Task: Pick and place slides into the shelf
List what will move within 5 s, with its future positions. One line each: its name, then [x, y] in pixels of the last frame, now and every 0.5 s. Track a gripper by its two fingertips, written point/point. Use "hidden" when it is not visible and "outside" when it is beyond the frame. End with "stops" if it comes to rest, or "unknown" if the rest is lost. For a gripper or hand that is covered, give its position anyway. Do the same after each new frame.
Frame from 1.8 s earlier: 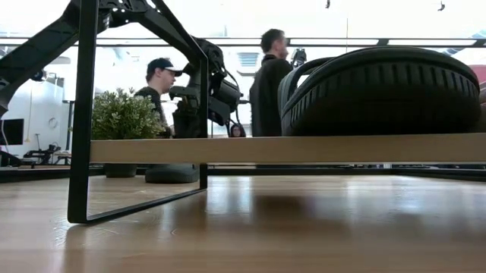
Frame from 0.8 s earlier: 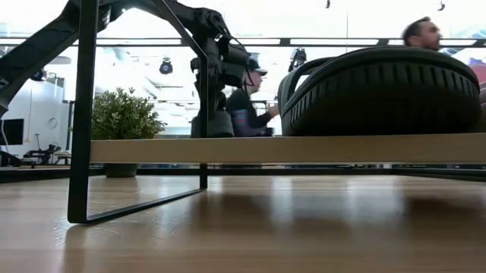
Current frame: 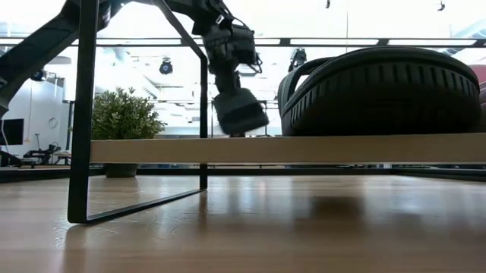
black slide sandal: [240, 111] [258, 94] [281, 71] [298, 52] [312, 30] [293, 14] [239, 37] [198, 62] [191, 80] [194, 100] [195, 97]
black slide sandal: [379, 93] [379, 93] [379, 93] [379, 93] [379, 93] [379, 93] [379, 93] [377, 93] [373, 93] [369, 92] [383, 84]
wooden shelf with black metal frame: [283, 147] [283, 147] [283, 147] [283, 147] [283, 147] [283, 147] [283, 147] [282, 147] [279, 147] [273, 148] [262, 146]
robot's left gripper: [235, 97]/[235, 97] [256, 74]/[256, 74] [269, 58]/[269, 58] [285, 33]/[285, 33] [293, 8]/[293, 8] outside outside [202, 48]/[202, 48] [202, 53]/[202, 53] [209, 78]/[209, 78] [224, 76]/[224, 76]

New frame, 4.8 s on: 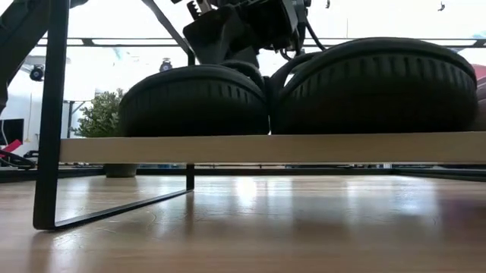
black slide sandal: [195, 100] [196, 93] [196, 89] [197, 94] [198, 98] stops
black slide sandal: [374, 87] [397, 78] [397, 77] [391, 82] [389, 84] stops
robot's left gripper: [217, 77]/[217, 77] [224, 90]/[224, 90] [239, 110]/[229, 89] [247, 113]/[234, 86] [247, 109]/[234, 81] [245, 122]/[230, 71] [246, 99]/[229, 38] [288, 49]/[279, 10] outside outside outside

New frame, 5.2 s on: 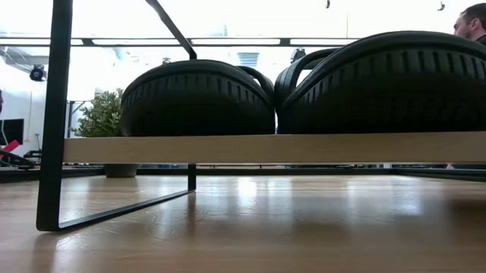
robot's left gripper: outside outside outside outside outside [119, 35]/[119, 35] [121, 39]/[121, 39] [121, 41]/[121, 41] [125, 48]/[125, 48] stops

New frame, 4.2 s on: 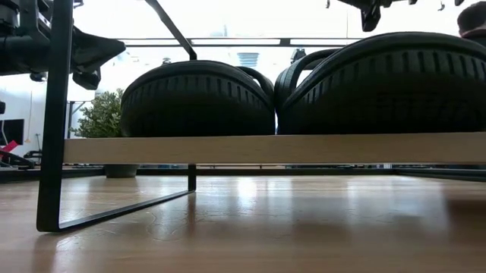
robot's left gripper: [125, 49]/[125, 49] [125, 51]/[125, 51] [125, 51]/[125, 51] [125, 51]/[125, 51] [125, 54]/[125, 54] [125, 54]/[125, 54] [126, 55]/[126, 55] [126, 55]/[126, 55] [126, 61]/[126, 61] [124, 72]/[124, 72] [124, 72]/[124, 72]
robot's right gripper: outside outside [345, 0]/[345, 0] outside [357, 1]/[357, 1] [376, 24]/[376, 24] [381, 44]/[381, 44] [376, 62]/[376, 62] [375, 74]/[375, 74] [375, 80]/[375, 80] [372, 77]/[372, 77]

